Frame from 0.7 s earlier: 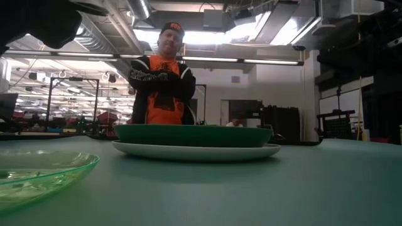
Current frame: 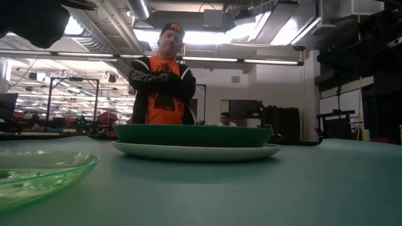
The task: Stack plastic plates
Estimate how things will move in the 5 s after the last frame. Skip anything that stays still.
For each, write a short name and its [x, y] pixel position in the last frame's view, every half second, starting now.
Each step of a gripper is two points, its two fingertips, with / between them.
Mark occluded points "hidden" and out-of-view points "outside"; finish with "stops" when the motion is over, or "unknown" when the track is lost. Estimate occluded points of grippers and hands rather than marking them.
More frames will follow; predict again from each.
clear green plastic plate: [22, 178] [22, 178] [24, 179] [26, 140] [30, 174] [87, 144] [143, 123] [196, 111] [211, 112] [199, 121] [197, 123]
robot's left gripper: outside outside outside outside outside outside [116, 84]/[116, 84] [166, 93]/[166, 93] [180, 103]/[180, 103] [172, 109]/[172, 109] [164, 113]/[164, 113]

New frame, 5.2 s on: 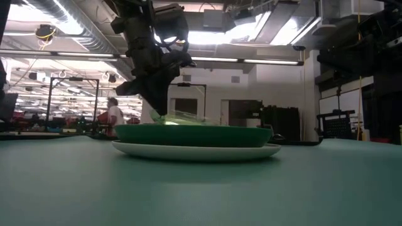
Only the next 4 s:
robot's left gripper: [163, 114]/[164, 113] [161, 115]/[166, 113] [160, 76]/[160, 76] [136, 17]/[136, 17] [118, 4]/[118, 4] [107, 32]/[107, 32] [102, 40]/[102, 40] [105, 53]/[105, 53] [106, 55]/[106, 55]

